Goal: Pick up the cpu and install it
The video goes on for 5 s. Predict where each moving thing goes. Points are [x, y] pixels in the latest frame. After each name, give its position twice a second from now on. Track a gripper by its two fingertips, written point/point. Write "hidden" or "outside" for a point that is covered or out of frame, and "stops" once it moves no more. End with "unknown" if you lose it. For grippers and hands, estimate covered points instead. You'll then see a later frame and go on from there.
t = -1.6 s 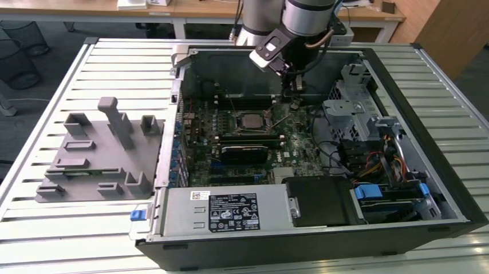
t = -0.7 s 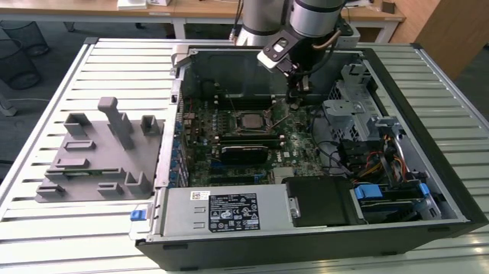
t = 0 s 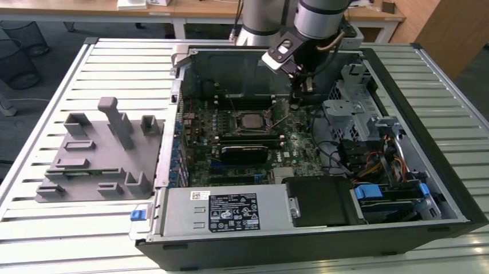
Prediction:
metal CPU socket load plate: [276, 114] [276, 114] [276, 114] [275, 113] [273, 112] [271, 112] [270, 111] [268, 110] [266, 110] [263, 111] [260, 111]
gripper: [293, 106]/[293, 106] [294, 107]/[294, 107] [294, 110]/[294, 109] [291, 111]/[290, 111] [284, 111]/[284, 111] [280, 112]/[280, 112] [277, 112]/[277, 112] [274, 113]/[274, 113] [272, 114]/[272, 113] [268, 114]/[268, 114] [263, 115]/[263, 115]

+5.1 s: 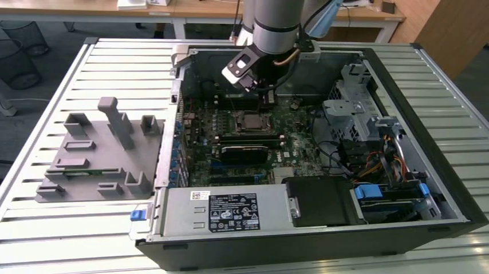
metal CPU socket load plate: [260, 111] [258, 113] [257, 114] [256, 115] [254, 117] [253, 118] stops
gripper: [262, 116]/[262, 115] [258, 116]/[258, 116] [255, 118]/[255, 117] [249, 119]/[249, 119] [246, 120]/[246, 120] stops

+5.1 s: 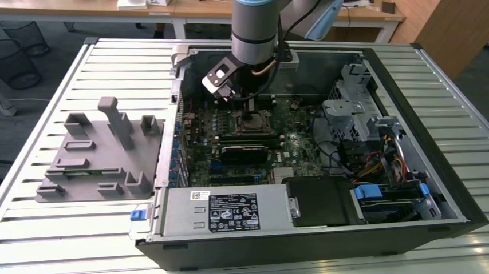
gripper: [246, 122]/[246, 122] [246, 121]/[246, 120] [247, 122]/[247, 121] [250, 122]/[250, 121] [254, 121]/[254, 121] stops

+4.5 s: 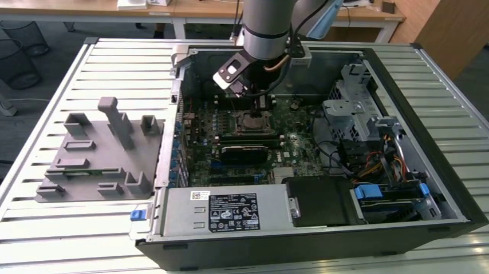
gripper: [255, 119]/[255, 119] [255, 119]/[255, 119] [255, 117]/[255, 117] [256, 116]/[256, 116] [256, 115]/[256, 114] [256, 113]/[256, 113] [256, 112]/[256, 112] [256, 111]/[256, 111] [256, 110]/[256, 110] stops

